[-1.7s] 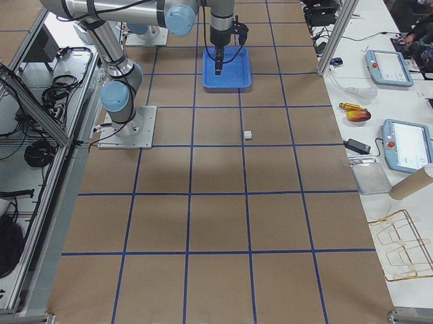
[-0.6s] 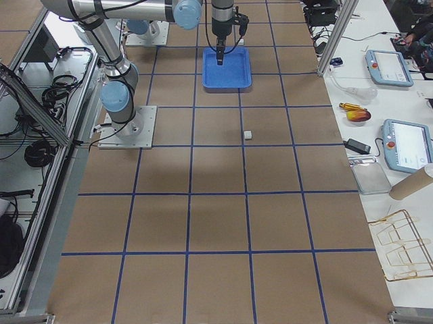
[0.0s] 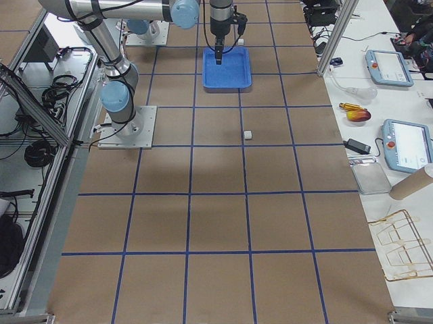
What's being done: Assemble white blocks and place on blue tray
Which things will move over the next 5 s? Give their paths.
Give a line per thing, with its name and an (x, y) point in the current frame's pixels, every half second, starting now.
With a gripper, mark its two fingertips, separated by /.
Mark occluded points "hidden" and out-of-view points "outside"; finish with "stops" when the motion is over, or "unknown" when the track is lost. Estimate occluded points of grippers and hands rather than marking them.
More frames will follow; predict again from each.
robot's left gripper: outside outside outside outside outside outside outside outside (249, 11)/(249, 19) (249, 25)/(249, 33) (246, 33)/(245, 42)
robot's right gripper: (220, 51)/(218, 64) (219, 51)/(217, 65) (219, 52)/(217, 66) (221, 58)/(220, 71) (222, 74)/(229, 89) (226, 91)/(239, 105) (228, 109)/(244, 122) (230, 121)/(247, 131) (233, 125)/(251, 132) (240, 132)/(258, 136) (245, 136)/(263, 138)

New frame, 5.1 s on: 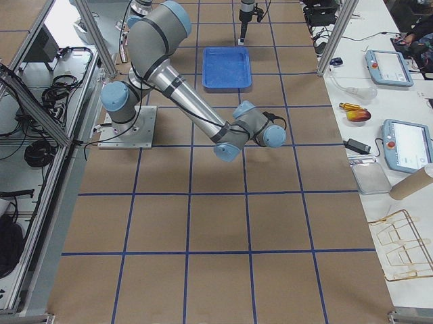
robot's left gripper: (245, 34)/(244, 43) (244, 37)/(243, 45) (244, 39)/(243, 46) (243, 42)/(243, 45) (245, 38)/(245, 42) (241, 46)/(241, 49) (228, 60)/(229, 64) (226, 65)/(227, 68) (227, 65)/(228, 69) (227, 65)/(228, 70) (231, 55)/(233, 63)
robot's right gripper: (245, 135)/(264, 137) (240, 133)/(258, 134) (238, 134)/(254, 135) (240, 135)/(251, 135) (241, 135)/(250, 136) (242, 134)/(249, 134) (245, 127)/(251, 127) (248, 108)/(254, 108) (245, 87)/(251, 87) (240, 74)/(247, 74) (235, 71)/(241, 72)

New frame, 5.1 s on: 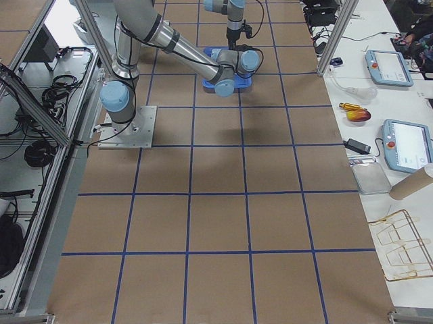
robot's left gripper: (232, 53)/(233, 61) (228, 58)/(228, 60) (227, 62)/(227, 62) (227, 63)/(227, 63) stops
robot's right gripper: (233, 71)/(240, 72) (227, 71)/(233, 71) (221, 72)/(226, 72) stops

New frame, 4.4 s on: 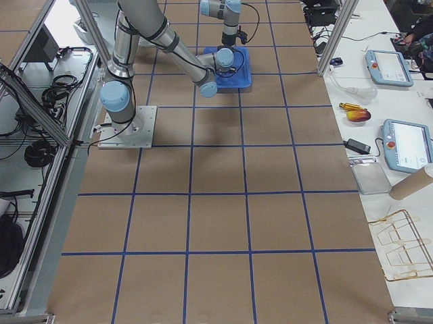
robot's right gripper: (220, 71)/(225, 72) (220, 71)/(226, 72) (218, 70)/(229, 72) (219, 68)/(233, 73) (220, 69)/(233, 77) (227, 69)/(231, 83) (232, 61)/(231, 75) (228, 55)/(225, 70) (227, 53)/(222, 67) (228, 52)/(221, 65) (227, 50)/(220, 64)

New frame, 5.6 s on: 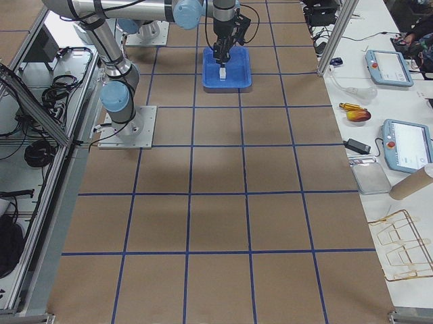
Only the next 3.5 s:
robot's left gripper: (224, 68)/(224, 68) (224, 69)/(224, 69) (227, 66)/(227, 66) (236, 52)/(236, 52) (242, 22)/(242, 22) (235, 3)/(235, 3) outside outside

